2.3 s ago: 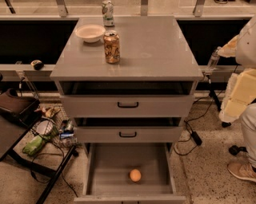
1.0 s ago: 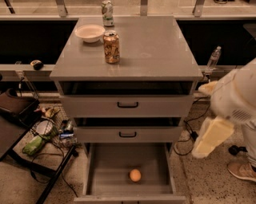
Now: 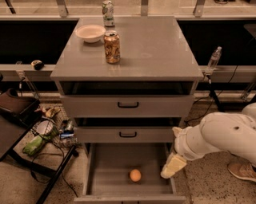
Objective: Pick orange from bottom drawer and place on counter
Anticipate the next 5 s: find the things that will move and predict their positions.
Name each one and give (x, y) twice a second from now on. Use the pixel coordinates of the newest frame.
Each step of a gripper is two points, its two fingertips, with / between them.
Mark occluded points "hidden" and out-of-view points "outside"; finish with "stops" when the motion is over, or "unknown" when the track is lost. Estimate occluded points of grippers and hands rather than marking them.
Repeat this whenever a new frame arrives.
robot gripper: (164, 175)/(174, 129) (161, 174)/(172, 130) (158, 173)/(169, 131) (158, 171)/(169, 134) (154, 174)/(165, 141) (150, 178)/(162, 147) (148, 179)/(158, 149) (141, 183)/(151, 154) (137, 186)/(146, 159) (133, 184)/(139, 167) (128, 184)/(133, 171)

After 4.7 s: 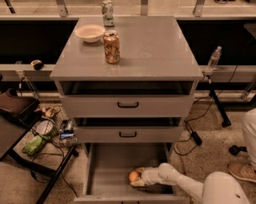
orange: (134, 177) (131, 177) (129, 177) (138, 176) (154, 166) (169, 150) (180, 131) (180, 129) (182, 112) (185, 87) (188, 62)
robot gripper: (132, 184)/(136, 170) (128, 184)/(132, 170) (126, 184)/(130, 170) (135, 184)/(139, 169) (152, 175)/(155, 158) (167, 158)/(169, 142) (178, 139)/(179, 123) (178, 138)/(180, 121) (179, 122)/(182, 104) (181, 98)/(185, 79) (182, 75)/(189, 55)

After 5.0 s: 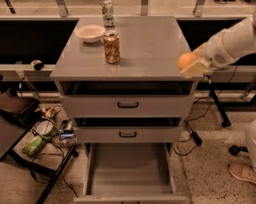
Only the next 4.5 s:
orange: (188, 62) (190, 35) (184, 36) (178, 43) (177, 44) (176, 45) (176, 46) (183, 46) stops
robot gripper: (182, 75)/(189, 55) (182, 48)/(190, 30) (177, 47)/(185, 31) (170, 51)/(179, 38) (169, 52)/(178, 39) (168, 53)/(177, 40) (168, 53)/(177, 41) (166, 57)/(187, 34) (165, 57)/(187, 33) (171, 46)/(194, 17)

